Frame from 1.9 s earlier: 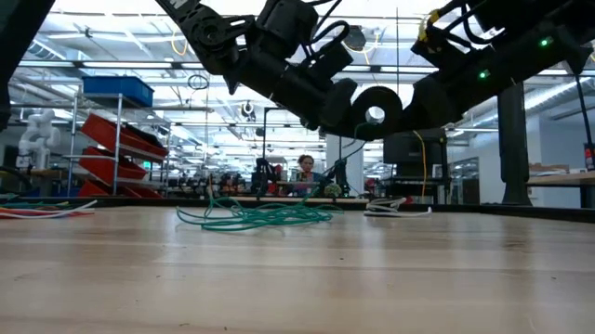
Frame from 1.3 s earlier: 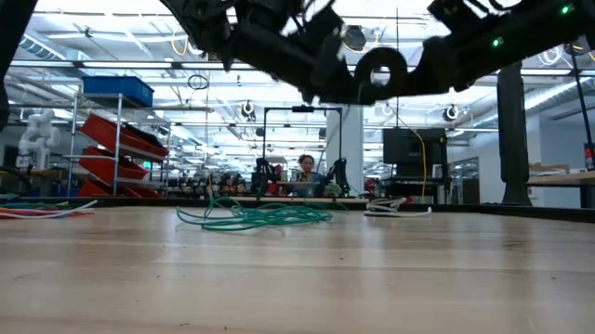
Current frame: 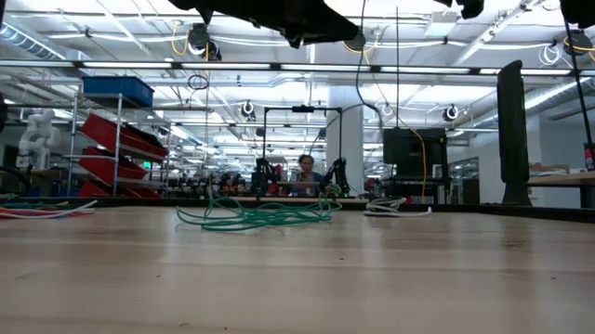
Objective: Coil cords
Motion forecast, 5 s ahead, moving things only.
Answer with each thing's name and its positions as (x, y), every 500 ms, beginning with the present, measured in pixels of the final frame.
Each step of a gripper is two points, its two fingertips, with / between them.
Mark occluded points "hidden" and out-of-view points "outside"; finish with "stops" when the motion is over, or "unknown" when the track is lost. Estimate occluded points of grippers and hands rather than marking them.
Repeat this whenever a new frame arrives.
green cord: (284, 190) (289, 190) (290, 190) (297, 190) (303, 190) (298, 190) stops
robot's left gripper: (356, 33)/(358, 30) (377, 65)/(381, 64) (376, 69)/(381, 69) (375, 47)/(382, 46) (391, 91)/(398, 89) (395, 81)/(401, 79) (411, 93)/(418, 90) (412, 86)/(419, 82) (400, 98)/(408, 95) (402, 108)/(408, 106) (396, 99)/(402, 98)
robot's right gripper: outside outside outside outside outside outside outside outside (411, 3)/(411, 3) stops

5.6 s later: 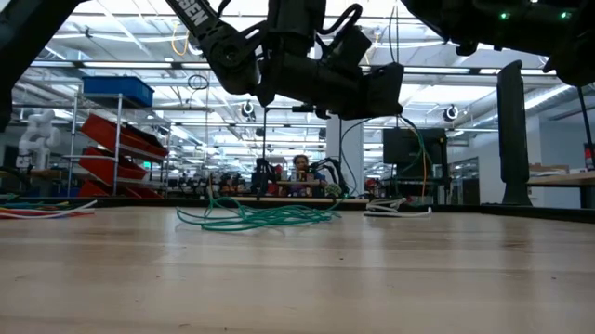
black ring spool: hidden hidden hidden (400, 22) (399, 26) (395, 42) (392, 60) (388, 63) (388, 65) (394, 61) (406, 59)
green cord: (298, 193) (298, 194) (298, 195) (299, 196) (299, 199) (299, 201) stops
robot's left gripper: (397, 109)/(403, 108) (395, 105)/(401, 104) (398, 112)/(398, 112) (409, 114)/(410, 114) (398, 138)/(398, 138) (403, 140)/(403, 140) (408, 143)/(408, 143) (380, 173)/(380, 173) (393, 161)/(393, 161) (391, 164)/(395, 165) (397, 158)/(399, 156)
robot's right gripper: (408, 8)/(408, 8) (407, 9)/(407, 10) (406, 16)/(406, 16) (398, 45)/(398, 45) (397, 49)/(397, 49) (395, 64)/(395, 64) (394, 77)/(394, 77) (390, 87)/(390, 87) (390, 88)/(390, 88) (395, 86)/(395, 86) (407, 86)/(407, 86)

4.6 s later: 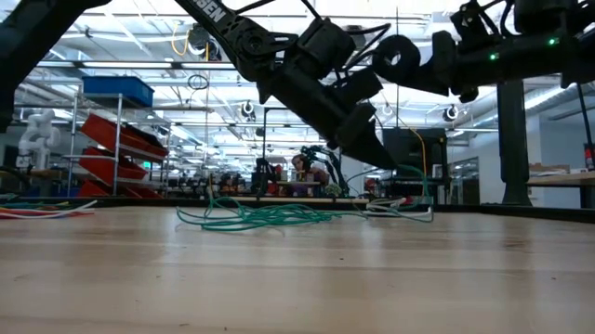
black ring spool: (396, 59) (409, 59) (422, 58) (426, 59) (426, 57) (425, 49) (418, 50) (409, 55) stops
robot's left gripper: (390, 166)/(394, 167) (398, 151)/(398, 146) (364, 168)/(360, 159) (340, 142)/(337, 137) (377, 103)/(383, 102) (380, 111)/(389, 110) (379, 111)/(389, 109) (383, 117)/(392, 115) (370, 118)/(379, 119) (376, 127)/(385, 126) (371, 126)/(380, 124)
robot's right gripper: (398, 83)/(398, 83) (411, 84)/(411, 84) (424, 79)/(424, 79) (430, 87)/(430, 87) (429, 80)/(429, 80) (428, 71)/(428, 71) (421, 69)/(421, 69) (412, 79)/(412, 79) stops

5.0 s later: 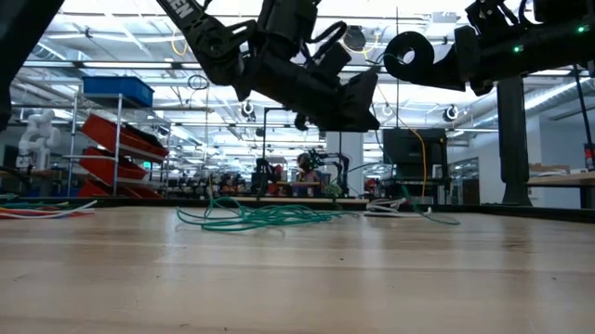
black ring spool: (409, 57) (409, 57) (409, 57) (408, 61) (408, 62) (409, 59) (409, 57) (409, 57) (409, 52) (409, 46) (390, 56)
robot's left gripper: (371, 126)/(380, 124) (381, 125)/(383, 125) (374, 152)/(378, 153) (370, 148)/(377, 149) (361, 139)/(368, 141) (364, 133)/(371, 134) (370, 132)/(377, 132) (368, 140)/(376, 139) (372, 145)/(374, 145) (376, 136)/(376, 136) (400, 143)/(400, 143)
robot's right gripper: (412, 80)/(412, 80) (412, 80)/(412, 80) (412, 80)/(412, 80) (412, 83)/(412, 83) (412, 85)/(412, 85) (412, 82)/(412, 82) (412, 80)/(412, 80) (411, 79)/(411, 79) (411, 79)/(411, 79) (410, 71)/(410, 71) (395, 73)/(395, 73)

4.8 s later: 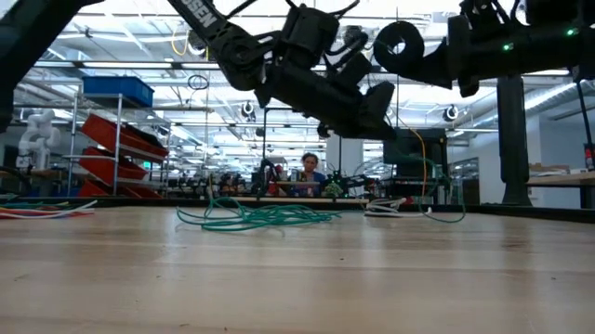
black ring spool: (399, 47) (377, 69) (385, 90) (378, 101) (359, 75) (363, 51) (372, 63) (380, 74) (380, 81) stops
green cord: (305, 201) (306, 203) (306, 207) (306, 207) (304, 205) (298, 201) (293, 201) (289, 202) stops
robot's left gripper: (396, 136)/(396, 136) (402, 140)/(402, 140) (401, 155)/(401, 155) (393, 165)/(393, 165) (393, 152)/(396, 152) (364, 125)/(367, 124) (315, 131)/(314, 132) (305, 95)/(303, 94) (336, 66)/(338, 63) (349, 60)/(349, 53) (358, 79)/(361, 73)
robot's right gripper: (400, 72)/(400, 72) (383, 89)/(383, 89) (363, 106)/(363, 106) (366, 119)/(366, 119) (363, 97)/(363, 97) (371, 66)/(371, 66) (384, 71)/(384, 71) (393, 99)/(393, 99) (393, 104)/(393, 104) (392, 103)/(392, 103) (390, 100)/(390, 100)

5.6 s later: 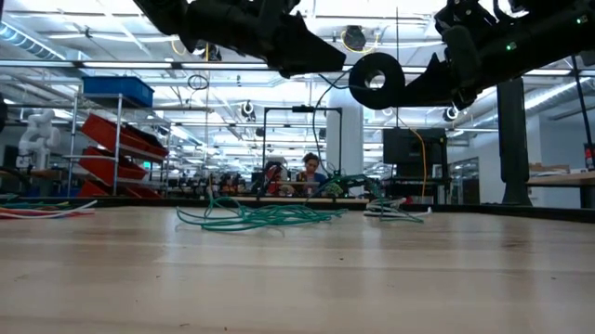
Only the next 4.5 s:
black ring spool: (377, 81) (376, 77) (376, 76) (376, 76) (374, 79) (370, 82) (367, 74) (366, 54) (366, 45) (363, 52)
robot's left gripper: (343, 65)/(344, 59) (352, 54)/(353, 48) (356, 75)/(359, 73) (358, 73)/(358, 73) (356, 79)/(356, 79) (350, 91)/(350, 91) (347, 93)/(347, 93) (351, 75)/(351, 75) (352, 66)/(352, 66) (351, 71)/(351, 70)
robot's right gripper: (392, 102)/(392, 102) (391, 100)/(391, 100) (390, 97)/(390, 97) (389, 96)/(389, 96) (388, 93)/(389, 93) (388, 87)/(388, 87) (384, 68)/(384, 68) (380, 50)/(380, 52) (374, 41)/(374, 42) (373, 49)/(373, 49)

